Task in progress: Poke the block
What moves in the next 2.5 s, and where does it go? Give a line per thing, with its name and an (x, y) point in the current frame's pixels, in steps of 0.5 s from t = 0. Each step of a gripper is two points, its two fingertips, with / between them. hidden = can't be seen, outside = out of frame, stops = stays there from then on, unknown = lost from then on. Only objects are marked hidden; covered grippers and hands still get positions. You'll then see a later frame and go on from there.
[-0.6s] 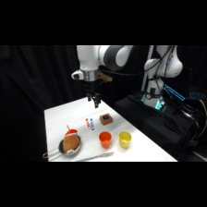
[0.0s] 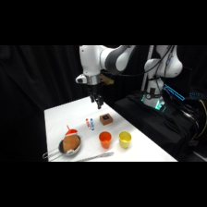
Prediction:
black robot gripper: (99, 109)/(93, 102) (102, 111)/(97, 106) (104, 113)/(101, 110) (106, 115)/(105, 114) (106, 115)/(105, 114) (106, 116)/(105, 115)

